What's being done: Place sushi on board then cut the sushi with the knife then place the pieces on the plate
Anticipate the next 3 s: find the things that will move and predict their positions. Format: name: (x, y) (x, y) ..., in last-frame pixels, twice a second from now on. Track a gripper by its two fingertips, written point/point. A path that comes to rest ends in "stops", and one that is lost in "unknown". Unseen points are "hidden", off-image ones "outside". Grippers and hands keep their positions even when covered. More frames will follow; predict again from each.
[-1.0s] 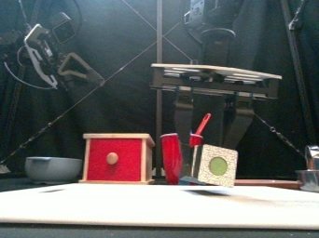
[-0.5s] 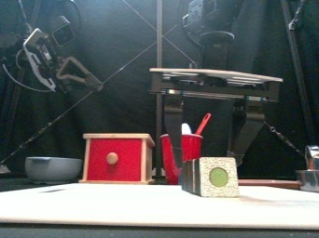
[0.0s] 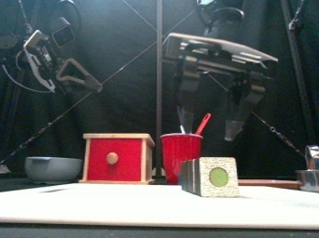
robot's left gripper: (91, 80)/(91, 79) (91, 80)/(91, 80) (92, 82)/(92, 82) (93, 85)/(93, 85) (93, 87)/(93, 86) stops
robot's right gripper: (183, 117)/(223, 123) (183, 79)/(206, 92) (201, 73)/(215, 88) (202, 87)/(211, 104) (197, 103)/(205, 120) (193, 107)/(201, 126) (194, 115)/(203, 132)

